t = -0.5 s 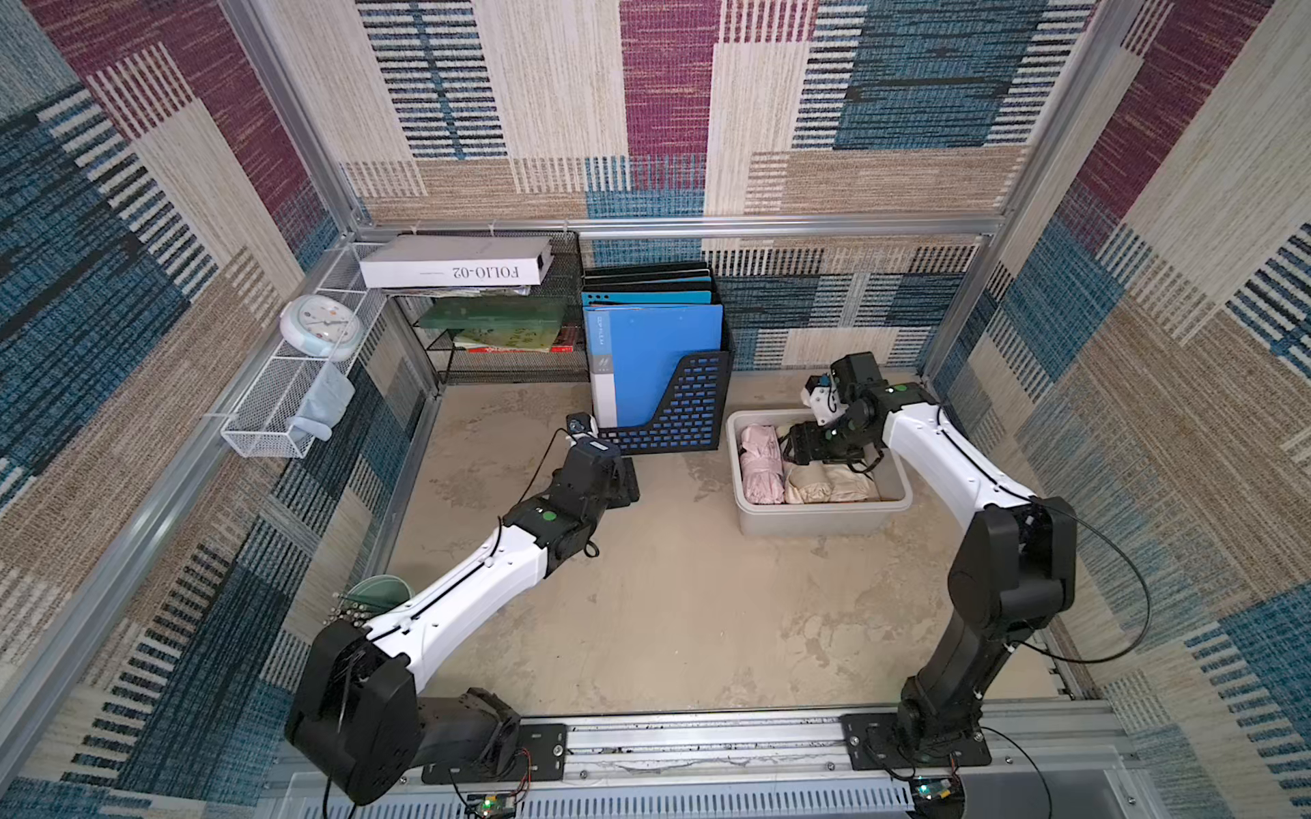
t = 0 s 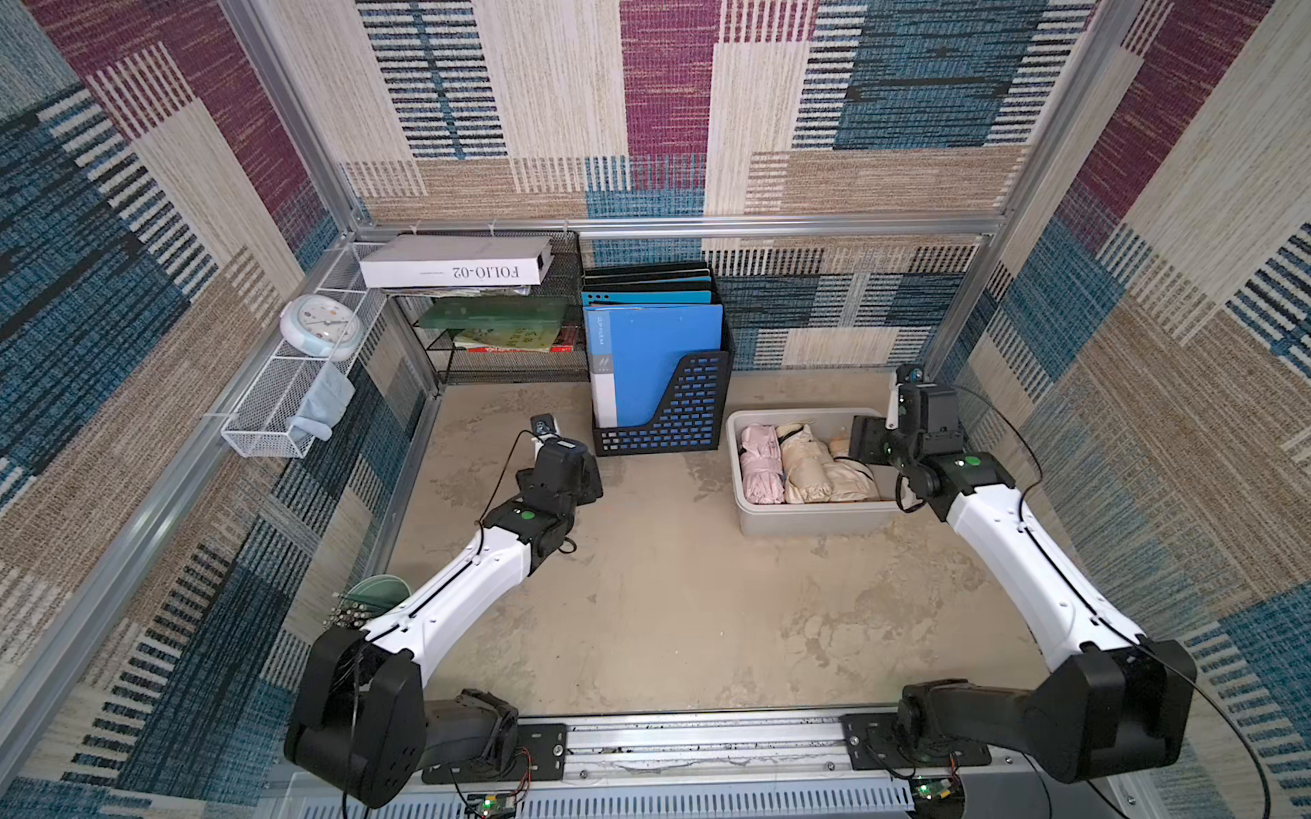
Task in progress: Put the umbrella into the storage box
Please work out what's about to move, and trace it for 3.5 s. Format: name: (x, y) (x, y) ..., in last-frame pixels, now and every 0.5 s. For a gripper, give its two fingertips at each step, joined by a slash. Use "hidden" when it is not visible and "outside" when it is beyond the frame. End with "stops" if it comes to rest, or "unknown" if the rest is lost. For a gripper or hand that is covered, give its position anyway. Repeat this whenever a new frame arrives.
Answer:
white plastic storage box: (817, 471) (808, 471) (799, 471) (780, 473) (766, 475) stops
pink folded umbrella: (762, 465) (753, 466) (743, 467) (724, 470) (709, 473) stops
beige folded umbrella: (805, 467) (797, 467) (788, 467) (769, 469) (754, 471) stops
beige folded umbrella with black stripes: (848, 471) (840, 471) (831, 471) (813, 471) (799, 471) stops
robot's left gripper: (542, 472)/(587, 463) (523, 478)/(568, 469) (528, 481)/(571, 472) (518, 486)/(562, 476) (500, 483)/(553, 473) (499, 497)/(551, 492) stops
robot's right gripper: (856, 428)/(905, 432) (886, 431)/(923, 444) (867, 445)/(882, 448) (839, 428)/(876, 430) (907, 463)/(955, 474) (863, 481)/(904, 485) (850, 489)/(895, 488) (848, 488)/(897, 486)

